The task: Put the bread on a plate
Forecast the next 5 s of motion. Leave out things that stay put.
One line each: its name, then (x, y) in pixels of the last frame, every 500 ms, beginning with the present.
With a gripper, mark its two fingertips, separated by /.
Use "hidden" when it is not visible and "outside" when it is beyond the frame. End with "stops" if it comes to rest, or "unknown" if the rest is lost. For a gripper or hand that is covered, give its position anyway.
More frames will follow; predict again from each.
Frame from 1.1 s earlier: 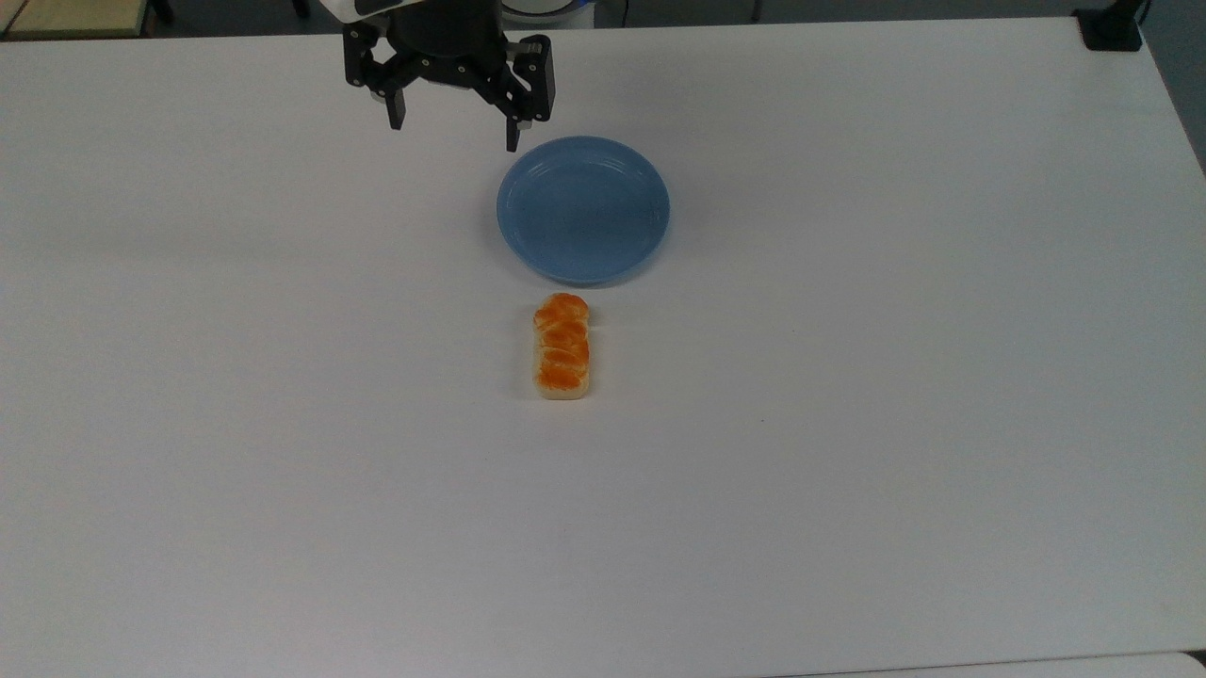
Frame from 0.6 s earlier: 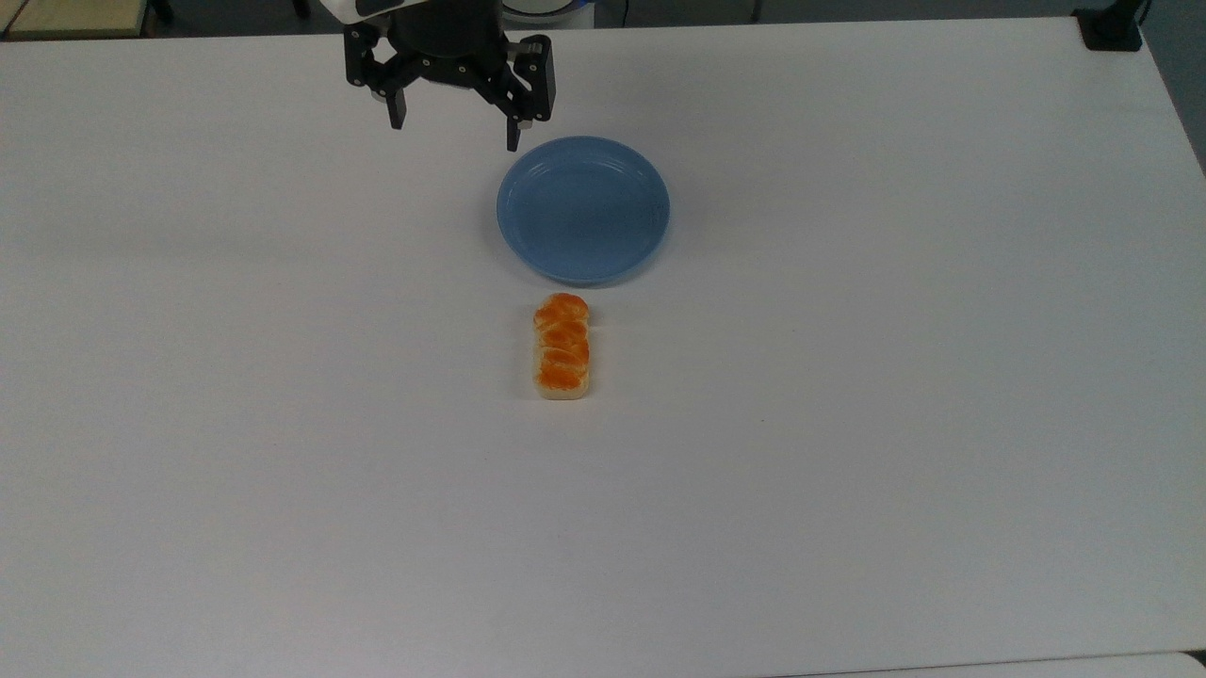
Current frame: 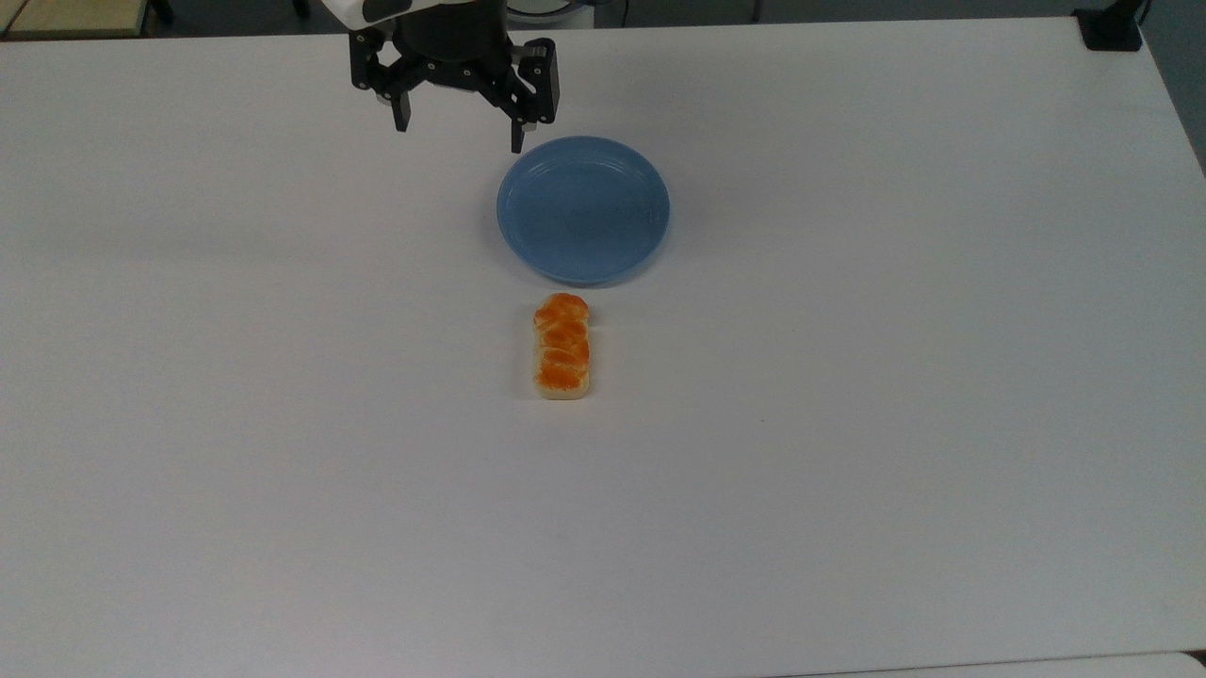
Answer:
golden bread roll: (562, 347) (562, 347) (562, 347) (562, 347) (562, 347) (561, 345) (557, 279) (567, 214) (581, 208) stops
gripper: (408, 125)/(511, 143) (421, 156)/(523, 172) (435, 217)/(532, 231) (485, 313)/(574, 321) (522, 349)/(593, 359) (537, 349)/(581, 355) (538, 290)/(577, 296) (551, 210)/(589, 213) (564, 218)/(609, 221) (547, 208)/(624, 213) (525, 151)/(615, 161)

